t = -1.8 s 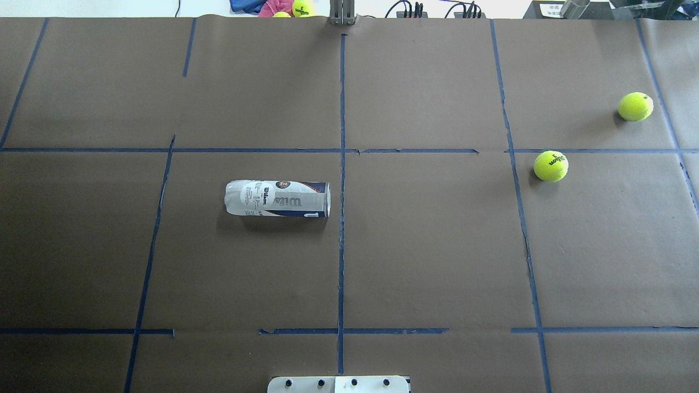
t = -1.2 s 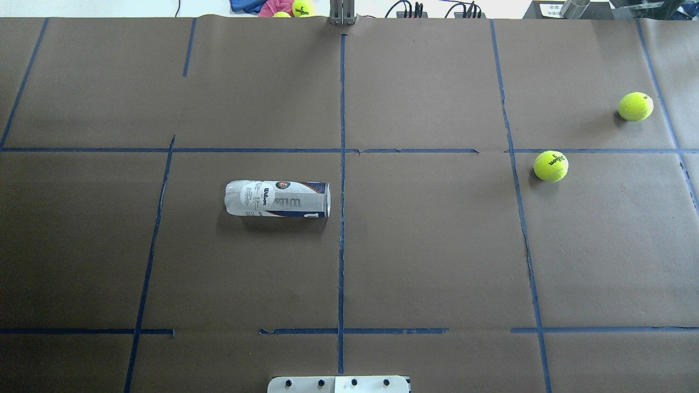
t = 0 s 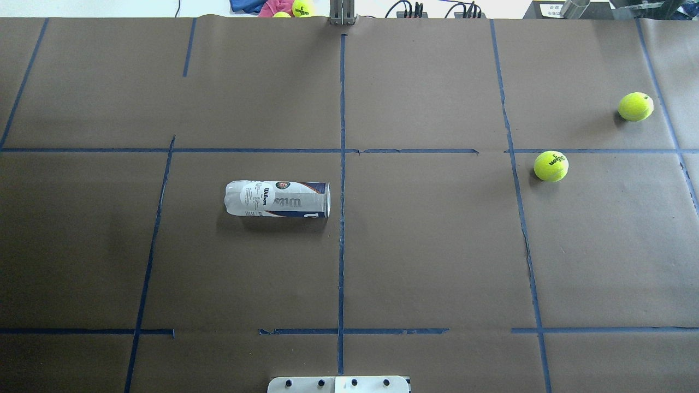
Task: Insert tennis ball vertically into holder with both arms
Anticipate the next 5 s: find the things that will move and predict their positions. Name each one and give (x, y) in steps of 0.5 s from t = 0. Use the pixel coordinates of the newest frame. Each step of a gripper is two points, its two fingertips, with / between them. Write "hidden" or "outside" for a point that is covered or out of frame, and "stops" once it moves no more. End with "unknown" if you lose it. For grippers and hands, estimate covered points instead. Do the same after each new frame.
robot's left gripper: outside (86, 53)/(110, 80) (195, 70)/(214, 105) (272, 122)/(288, 162) (307, 146)/(313, 190) (312, 162)/(313, 205) (314, 177)/(314, 218) (316, 182)/(317, 222) (317, 183)/(318, 222) (318, 184)/(319, 220) (324, 175)/(325, 206)

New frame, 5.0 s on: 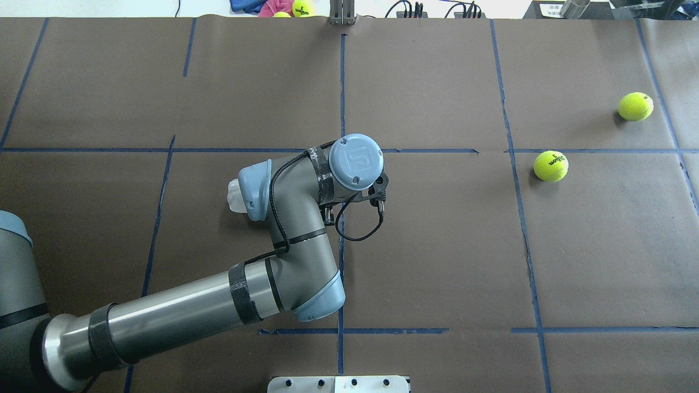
Wilson tennis ball can: (281, 196) (293, 167) (338, 129) (340, 133) (341, 138) (347, 162) (347, 177) (344, 178) stops
robot's left gripper: (325, 173)/(326, 204) (343, 137)/(348, 172) (373, 102)/(384, 139) (371, 98)/(384, 135) (355, 116)/(367, 152) (359, 141)/(372, 175) (356, 158)/(370, 191) (349, 150)/(367, 187) stops
robot's right gripper: outside outside outside outside outside outside outside outside outside (650, 125)/(688, 114) (580, 130)/(618, 118)

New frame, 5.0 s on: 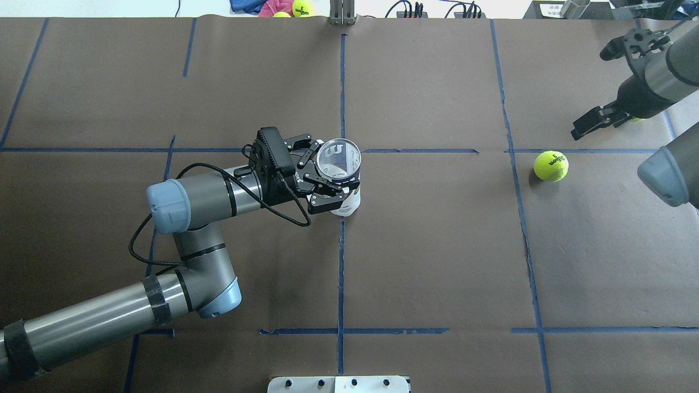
yellow tennis ball: (550, 166) (550, 166) (550, 166) (550, 166) (543, 158) (504, 143) (452, 127) (410, 125) (364, 131) (347, 138) (341, 148)
robot's right gripper: (578, 131)/(616, 119) (548, 153)/(583, 138) (545, 167)/(579, 152) (538, 172)/(571, 157) (535, 167)/(559, 156) (492, 141)/(520, 135) (429, 129)/(463, 128) (372, 125)/(410, 129) (339, 129)/(376, 133) (326, 138)/(363, 142) (319, 147)/(357, 151)

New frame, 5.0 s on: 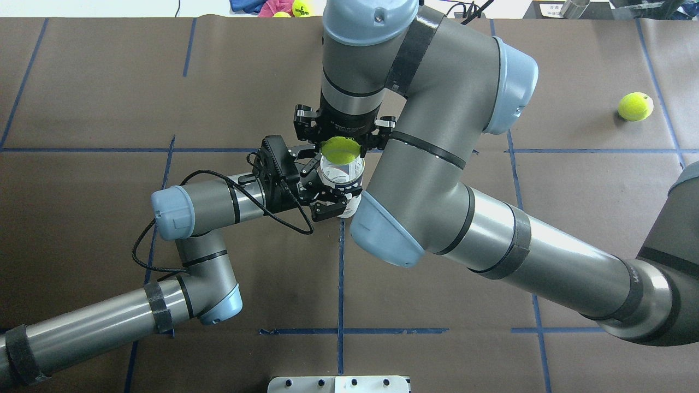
yellow tennis ball: (341, 148) (342, 179) (343, 200) stops
robot's right gripper: (318, 147)/(358, 151) (312, 146)/(364, 151) (330, 136)/(381, 139) (436, 92)/(484, 85) (552, 68)/(595, 53) (615, 69)/(649, 52) (635, 94)/(667, 75) (633, 107)/(664, 86) (630, 113)/(661, 91) (634, 112)/(659, 93) (625, 98)/(646, 82)

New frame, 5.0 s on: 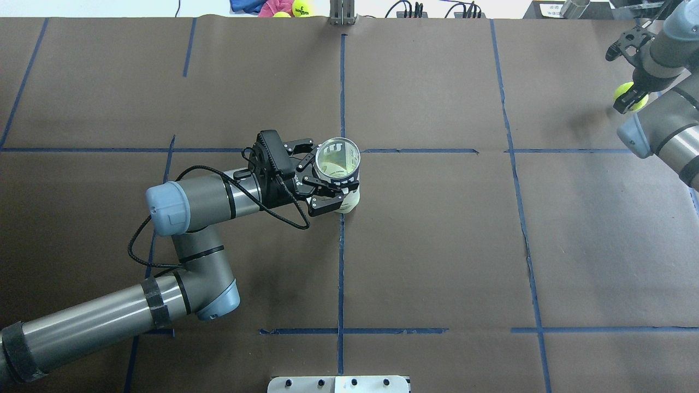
yellow tennis ball: (631, 96) (593, 75) (547, 68) (484, 93) (420, 118) (375, 122) (341, 116) (337, 128) (336, 153) (336, 177) (336, 178)
robot's right gripper: (624, 96)/(645, 81) (589, 71)/(612, 61) (519, 73)/(547, 72) (427, 103)/(461, 107) (369, 128)/(405, 133) (334, 124)/(370, 129) (318, 118)/(354, 124) (316, 129)/(351, 135) (310, 133)/(358, 139) (307, 132)/(360, 139) (348, 126)/(400, 128)

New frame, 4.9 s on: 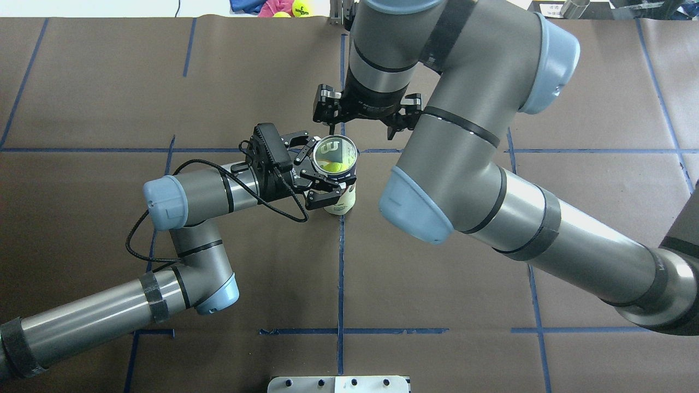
robot's left gripper: (342, 146)/(359, 181) (342, 130)/(362, 171) (328, 90)/(352, 130) (283, 47)/(311, 81) (208, 11)/(239, 46) (125, 13)/(161, 41) (29, 28)/(71, 46) outside outside outside outside
robot's right gripper: (330, 130)/(383, 134) (390, 116)/(441, 113) (464, 90)/(512, 79) (584, 68)/(630, 50) (689, 98)/outside outside outside stops

